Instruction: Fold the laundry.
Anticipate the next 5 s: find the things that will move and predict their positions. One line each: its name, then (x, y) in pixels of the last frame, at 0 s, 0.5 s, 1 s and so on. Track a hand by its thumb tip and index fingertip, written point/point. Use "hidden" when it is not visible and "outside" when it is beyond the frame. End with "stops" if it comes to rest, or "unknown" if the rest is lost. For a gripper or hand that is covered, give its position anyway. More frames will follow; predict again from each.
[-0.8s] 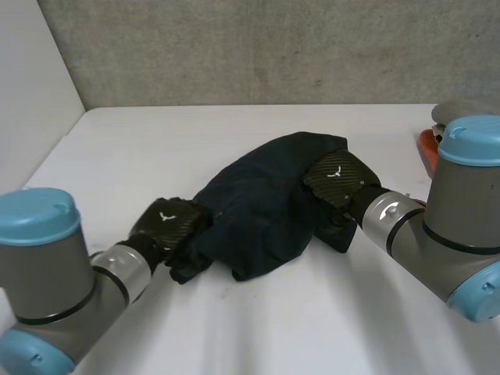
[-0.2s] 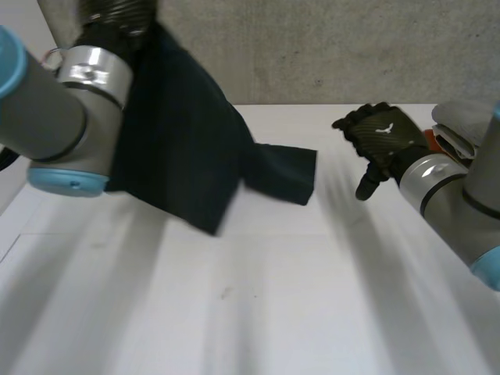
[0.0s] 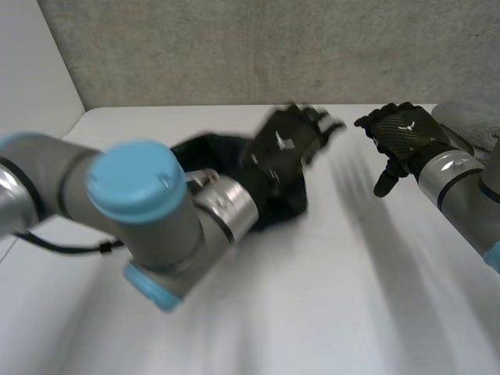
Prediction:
dark navy shorts: (234, 186) (232, 199) (232, 201) (221, 133) (225, 117) (241, 139) (257, 161) (253, 159) (240, 147) (248, 177) (233, 74)
left gloved robot hand: (306, 162)/(343, 125) (189, 265)/(213, 213) (167, 261)/(184, 227) (115, 134)/(132, 109) (106, 111)/(122, 80) (134, 155)/(148, 116) (162, 198)/(173, 151) (158, 184)/(171, 142) (139, 143)/(156, 112) (135, 142)/(152, 120) outside
right gloved robot hand: (379, 193)/(355, 123) (352, 241)/(299, 197) (314, 231)/(284, 210) (352, 131)/(347, 107) (374, 118)/(368, 85) (369, 159)/(358, 120) (365, 201)/(348, 155) (370, 180)/(353, 140) (381, 128)/(364, 101) (380, 128)/(362, 110) outside

